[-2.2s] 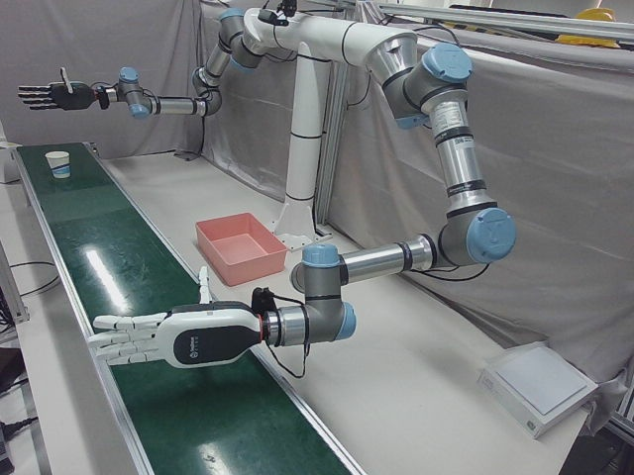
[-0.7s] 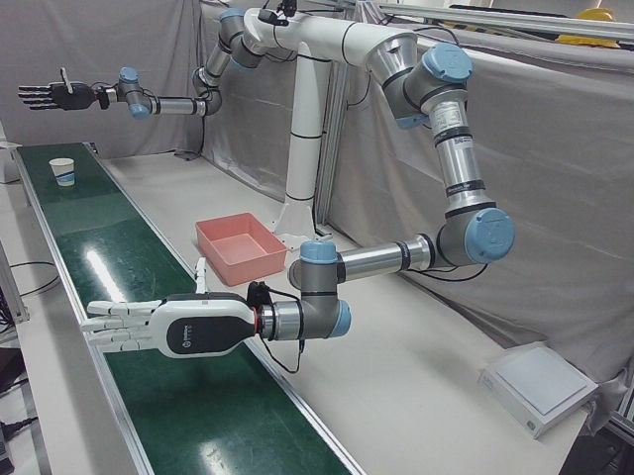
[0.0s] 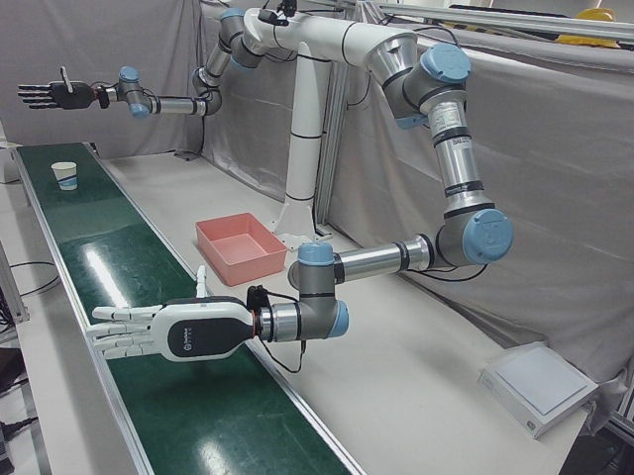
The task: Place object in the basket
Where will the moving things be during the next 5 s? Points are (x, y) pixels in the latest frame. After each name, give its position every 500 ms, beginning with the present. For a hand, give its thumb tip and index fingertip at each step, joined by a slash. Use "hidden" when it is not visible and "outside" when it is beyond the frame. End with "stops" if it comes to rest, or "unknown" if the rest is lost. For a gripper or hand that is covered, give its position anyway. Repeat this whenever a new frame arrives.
white paper cup with blue pattern: (65, 176) (67, 179) (69, 182) (71, 184) (72, 187) (74, 190) (76, 193) (78, 196) (80, 200) (81, 203) (83, 207)
right robot hand: (202, 267)/(93, 312) (203, 267)/(94, 313) (204, 267)/(95, 314) (204, 267)/(96, 314) (205, 268)/(97, 315) (205, 268)/(98, 316) (205, 269)/(99, 317) (206, 270)/(100, 318) (206, 272)/(101, 320) (205, 277)/(101, 325) (204, 282)/(101, 330)

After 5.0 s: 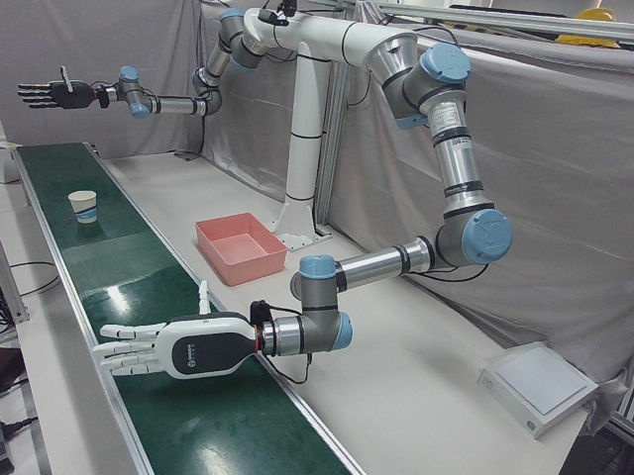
white paper cup with blue pattern: (83, 207) (86, 210) (88, 214) (91, 218) (93, 222) (95, 226) (98, 230) (100, 234) (103, 239) (106, 243) (109, 248)
right robot hand: (204, 282)/(101, 331) (203, 281)/(99, 328) (189, 275)/(83, 321) (176, 269)/(68, 313) (171, 270)/(67, 313) stops

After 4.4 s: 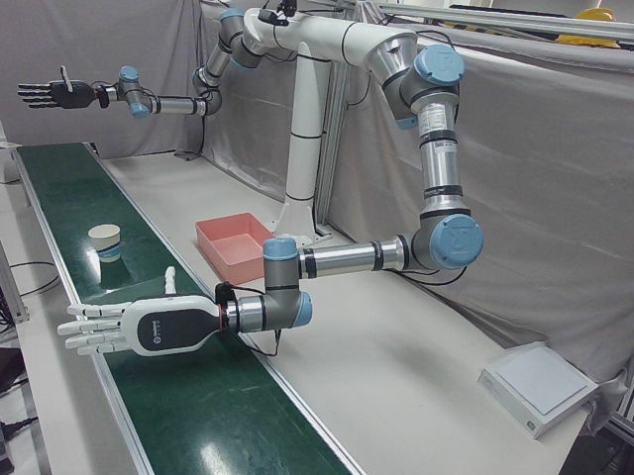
white paper cup with blue pattern: (106, 242) (109, 247) (111, 252) (114, 257) (117, 263) (121, 268) (124, 274) (128, 280) (132, 286) (136, 292) (140, 299)

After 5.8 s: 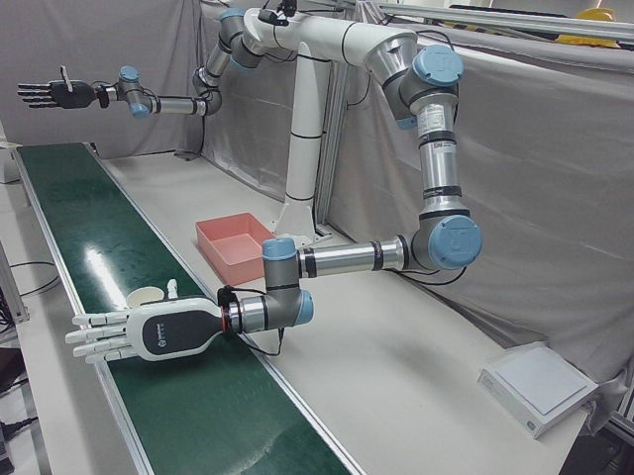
white paper cup with blue pattern: (147, 310) (148, 314) (150, 317) hidden hidden hidden hidden hidden hidden hidden (257, 252)
right robot hand: (172, 281)/(73, 320) (168, 281)/(92, 312) (166, 274)/(109, 296) (169, 250)/(122, 263) (172, 226)/(135, 230) (189, 202)/(158, 202) (215, 178)/(186, 176) (228, 178)/(201, 176) (240, 180)/(212, 179) (252, 181)/(205, 184) (262, 180)/(201, 187)

